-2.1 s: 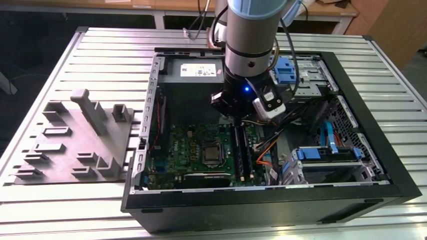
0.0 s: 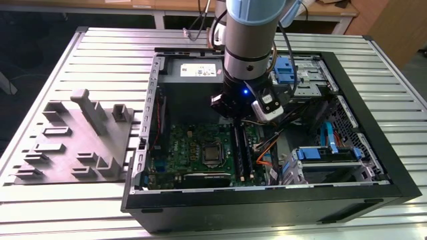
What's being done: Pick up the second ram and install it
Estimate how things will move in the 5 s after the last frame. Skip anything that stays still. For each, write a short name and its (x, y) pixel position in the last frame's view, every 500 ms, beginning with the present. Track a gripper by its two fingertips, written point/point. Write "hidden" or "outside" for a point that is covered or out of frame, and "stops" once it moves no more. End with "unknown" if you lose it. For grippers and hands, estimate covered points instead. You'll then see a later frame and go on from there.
gripper: (236, 124)/(236, 124) (236, 125)/(236, 125) (236, 124)/(236, 124) (237, 120)/(237, 120) (237, 120)/(237, 120) (237, 121)/(237, 121) (237, 122)/(237, 122) (238, 124)/(238, 124) (238, 126)/(238, 126) (239, 130)/(239, 130) (239, 135)/(239, 135)

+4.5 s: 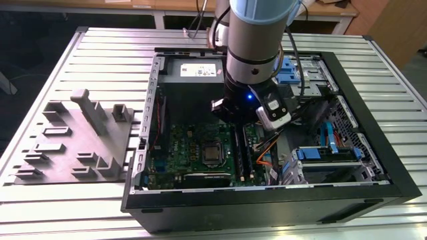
gripper: (239, 130)/(239, 130) (239, 135)/(239, 135) (240, 141)/(240, 141) (241, 147)/(241, 147) (242, 152)/(242, 152) (242, 156)/(242, 156) (243, 158)/(243, 158) stops

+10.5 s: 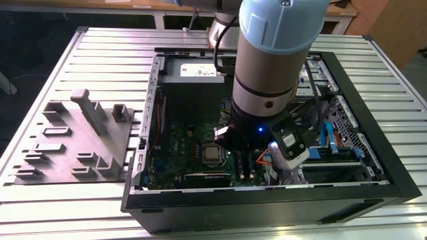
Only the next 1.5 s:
gripper: (244, 155)/(244, 155) (242, 147)/(242, 147) (241, 140)/(241, 140) (241, 139)/(241, 139)

